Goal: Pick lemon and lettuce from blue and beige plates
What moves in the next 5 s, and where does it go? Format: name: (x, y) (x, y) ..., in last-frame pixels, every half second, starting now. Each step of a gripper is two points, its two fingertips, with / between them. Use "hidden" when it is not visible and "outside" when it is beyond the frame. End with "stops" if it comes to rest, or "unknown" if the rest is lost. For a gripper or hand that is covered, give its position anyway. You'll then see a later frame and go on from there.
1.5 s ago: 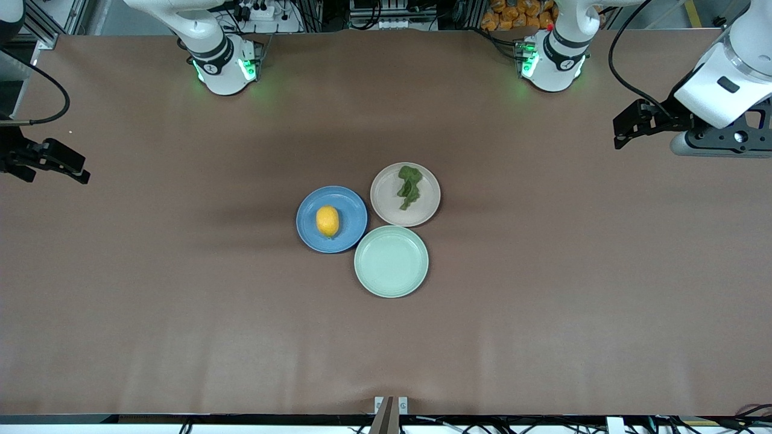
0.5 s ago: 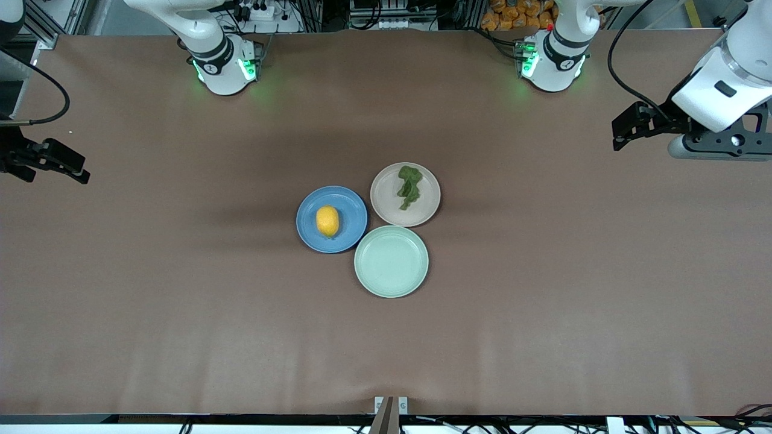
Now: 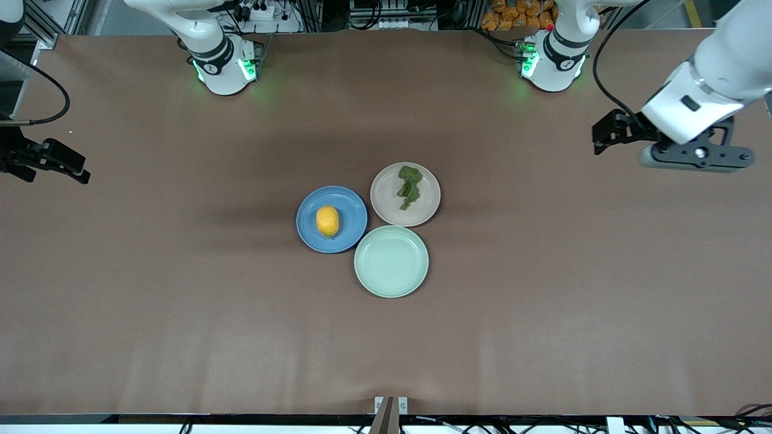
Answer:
robot's left gripper: (597, 152)/(649, 155) (578, 170)/(628, 174) (533, 191)/(577, 198) (474, 205)/(513, 205) (435, 201)/(471, 201) (417, 196)/(451, 197) (409, 194)/(442, 193) (398, 193)/(429, 189) (396, 189)/(426, 185) stops
robot's right gripper: (36, 177)/(86, 179) (42, 178)/(92, 179) (65, 178)/(115, 176) (93, 174)/(141, 169) (154, 185)/(199, 176) (216, 198)/(257, 192) (243, 215)/(282, 208) (278, 221)/(313, 213) (291, 225)/(324, 218) (302, 225)/(334, 220) (308, 224)/(339, 219)

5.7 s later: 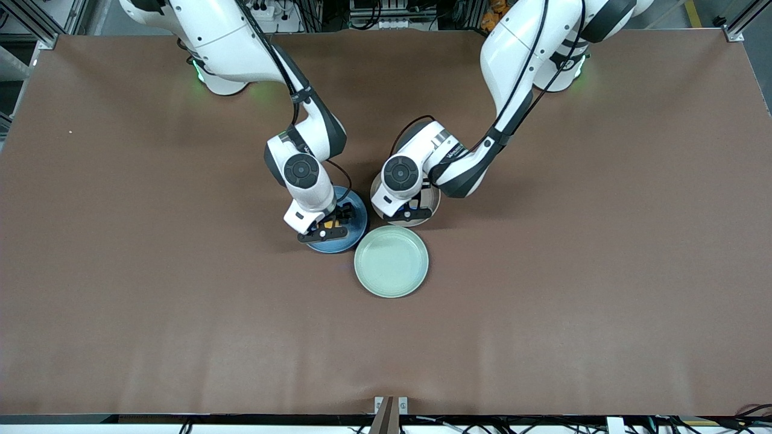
yellow lemon: (328, 222) (330, 220) (332, 219) (325, 226) (313, 237) (296, 247) (274, 254) (241, 252) (208, 250) (186, 247) (182, 242)
green lettuce leaf: hidden hidden hidden hidden (498, 240) (516, 245) (543, 252) hidden hidden hidden hidden
robot's left gripper: (404, 187)/(411, 186) (406, 189)/(407, 189) (418, 201)/(419, 201) (446, 221)/(448, 221) (483, 239)/(484, 239) (516, 251)/(517, 251) (548, 259)/(549, 259) (552, 260)/(557, 261) (542, 260)/(572, 264) (533, 256)/(570, 258) (535, 216)/(571, 218)
robot's right gripper: (314, 225)/(344, 221) (316, 224)/(345, 220) (324, 222)/(342, 221) (321, 221)/(339, 220) (308, 230)/(328, 230) (290, 241)/(311, 240) (264, 251)/(286, 251) (233, 257)/(254, 256) (202, 253)/(223, 250) (179, 243)/(199, 241) (168, 239)/(188, 236)

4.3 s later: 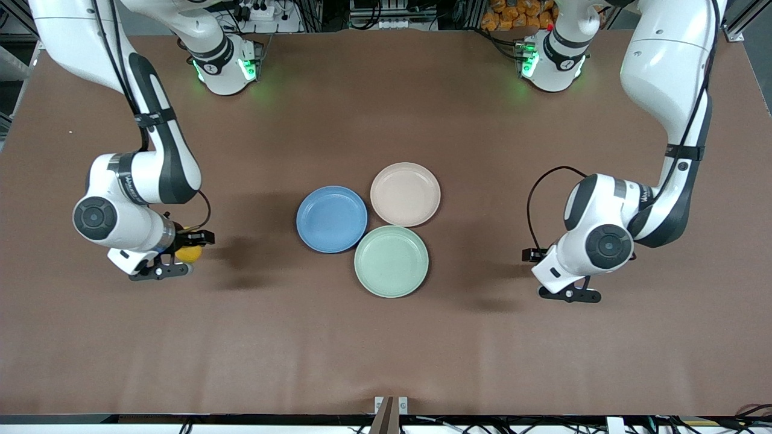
robot's left gripper: (534, 258)/(570, 261) (534, 233)/(571, 235) (540, 197)/(578, 198) (552, 189)/(593, 189) (567, 187)/(611, 187) (592, 176)/(640, 174) (601, 153)/(652, 152) (601, 143)/(653, 145) (604, 142)/(657, 144) (609, 144)/(662, 146) (608, 152)/(661, 154)
robot's right gripper: (183, 246)/(203, 243) (173, 241)/(194, 238) (169, 237)/(189, 234) (178, 234)/(197, 232) (185, 235)/(203, 233) (182, 237)/(206, 235) (175, 240)/(205, 237) (155, 253)/(188, 250) (138, 257)/(173, 254) (128, 250)/(163, 248) (125, 231)/(162, 230)

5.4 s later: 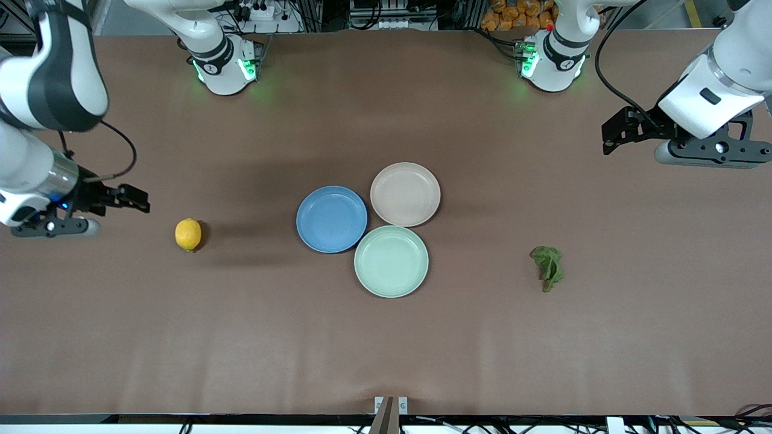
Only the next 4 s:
robot's right gripper: (106, 211)/(146, 209) (73, 187)/(119, 183) (50, 175)/(100, 172) (39, 164)/(91, 160) (41, 166)/(92, 163) (37, 179)/(89, 176) (36, 180)/(88, 177) (33, 183)/(85, 180) (35, 186)/(86, 184)

